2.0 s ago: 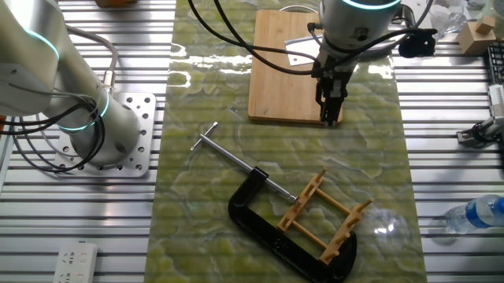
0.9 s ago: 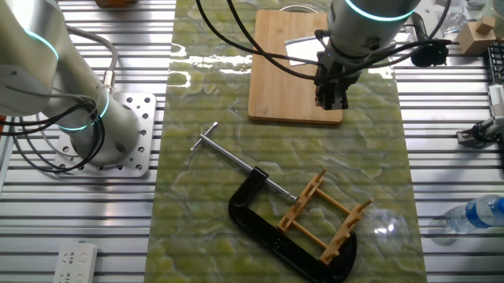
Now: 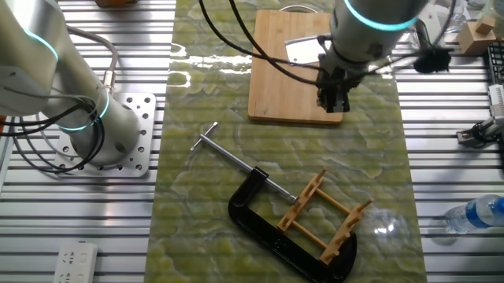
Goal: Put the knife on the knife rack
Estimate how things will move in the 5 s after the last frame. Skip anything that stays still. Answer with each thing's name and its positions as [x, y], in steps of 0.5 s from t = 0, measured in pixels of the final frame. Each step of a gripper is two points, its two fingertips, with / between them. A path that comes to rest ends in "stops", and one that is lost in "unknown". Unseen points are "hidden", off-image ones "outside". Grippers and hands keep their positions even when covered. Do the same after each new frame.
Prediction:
gripper: [322, 104]/[322, 104] [337, 105]/[337, 105] [347, 95]/[347, 95] [343, 77]/[343, 77] [339, 73]/[339, 73] [347, 79]/[347, 79] [362, 79]/[362, 79] stops

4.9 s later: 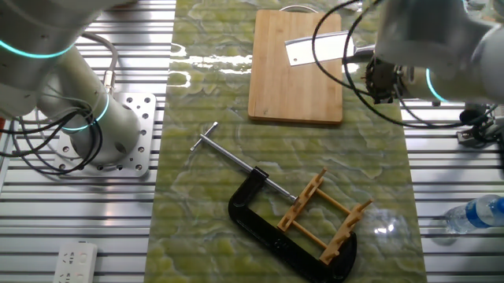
gripper: [362, 80]/[362, 80] [361, 79]/[361, 79] [363, 75]/[363, 75] [363, 72]/[362, 77] [362, 68]/[361, 75] [357, 64]/[356, 71] [355, 60]/[354, 67] [354, 57]/[353, 64] [353, 56]/[351, 63] stops

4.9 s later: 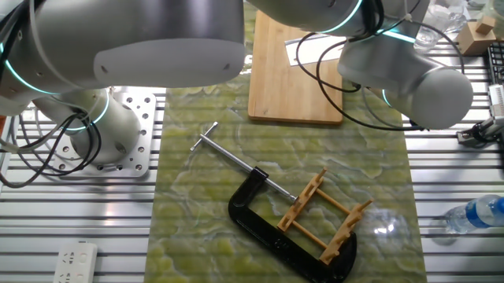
gripper: [350, 54]/[349, 61] [348, 53]/[346, 60] [347, 52]/[345, 60] [346, 51]/[345, 58] [346, 51]/[345, 58] [346, 51]/[345, 55] [348, 49]/[347, 52] [350, 47]/[349, 50] [350, 47]/[350, 49] stops

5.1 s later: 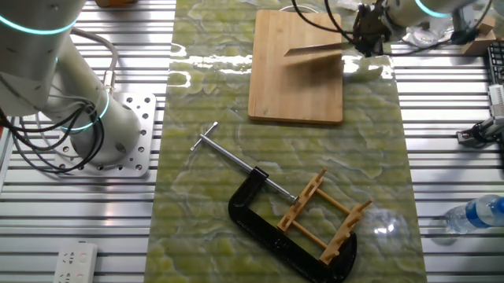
steel cleaver knife: [337, 45] [336, 50] [334, 58] [333, 66] [330, 71] [329, 73] [329, 74] [329, 75] [328, 88] [328, 110] [329, 131]
gripper: [350, 44]/[350, 45] [349, 46]/[349, 46] [348, 51]/[348, 51] [344, 55]/[344, 55] [334, 62]/[334, 62] [335, 60]/[335, 60] [335, 61]/[335, 61] [334, 61]/[334, 61] [331, 69]/[331, 69] [331, 90]/[332, 90] [328, 113]/[328, 113]

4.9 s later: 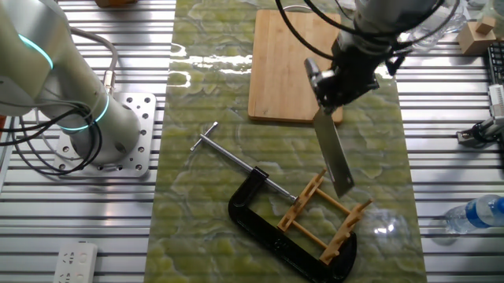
steel cleaver knife: [328, 130] [329, 135] [327, 133] [325, 134] [328, 143] [329, 160] [328, 178] [326, 191] [322, 195] [318, 198] [315, 201]
gripper: [329, 115]/[329, 115] [329, 117]/[329, 117] [329, 116]/[329, 116] [329, 117]/[329, 117] [329, 126]/[330, 125] [326, 141]/[327, 141] [323, 164]/[323, 163] [318, 175]/[318, 174] [314, 181]/[314, 181] [309, 185]/[309, 185] [307, 188]/[308, 188]

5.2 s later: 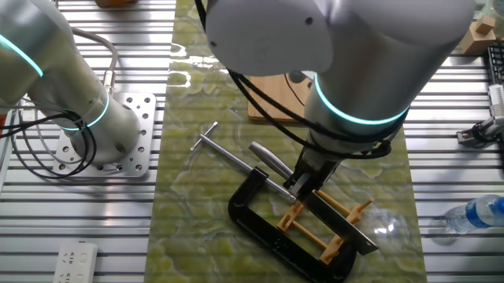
steel cleaver knife: [315, 201] [313, 203] [312, 203] [310, 205] [310, 206] [310, 209] [310, 211] [309, 211] stops
gripper: [307, 189]/[307, 188] [307, 191]/[307, 191] [305, 192]/[306, 191] [303, 194]/[303, 194] [303, 196]/[304, 196] [303, 200]/[303, 200] [302, 202]/[302, 201] [302, 202]/[302, 201] [302, 202]/[302, 202] [299, 206]/[299, 206] [300, 208]/[300, 207]

